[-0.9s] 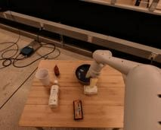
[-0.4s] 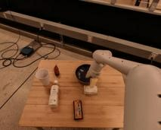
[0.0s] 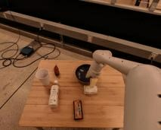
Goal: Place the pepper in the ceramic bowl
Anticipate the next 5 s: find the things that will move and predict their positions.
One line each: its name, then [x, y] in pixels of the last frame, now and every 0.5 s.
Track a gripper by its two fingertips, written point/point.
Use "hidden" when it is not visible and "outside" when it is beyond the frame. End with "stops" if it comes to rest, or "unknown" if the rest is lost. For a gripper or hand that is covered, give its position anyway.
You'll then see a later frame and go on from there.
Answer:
robot's right gripper: [90, 89]/[85, 79] [90, 89]/[85, 79] [90, 89]/[85, 79] [90, 89]/[85, 79] [90, 89]/[85, 79] [90, 89]/[85, 79] [90, 89]/[85, 79] [87, 87]/[79, 77] [77, 85]/[65, 79] [70, 84]/[57, 83] [65, 81]/[52, 81]

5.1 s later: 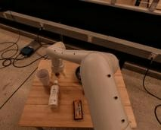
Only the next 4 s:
dark red pepper: [57, 71] [57, 71] [56, 71] [56, 70] [58, 67] [68, 64] [79, 64] [86, 67] [88, 70]
robot's right gripper: [65, 80]/[51, 81] [63, 78]/[51, 79] [62, 76]/[50, 77] [58, 74]/[53, 74] [57, 71]/[56, 71] [66, 67]/[65, 67] [77, 66]/[76, 66] [89, 72]/[80, 70] [94, 75]/[80, 71]

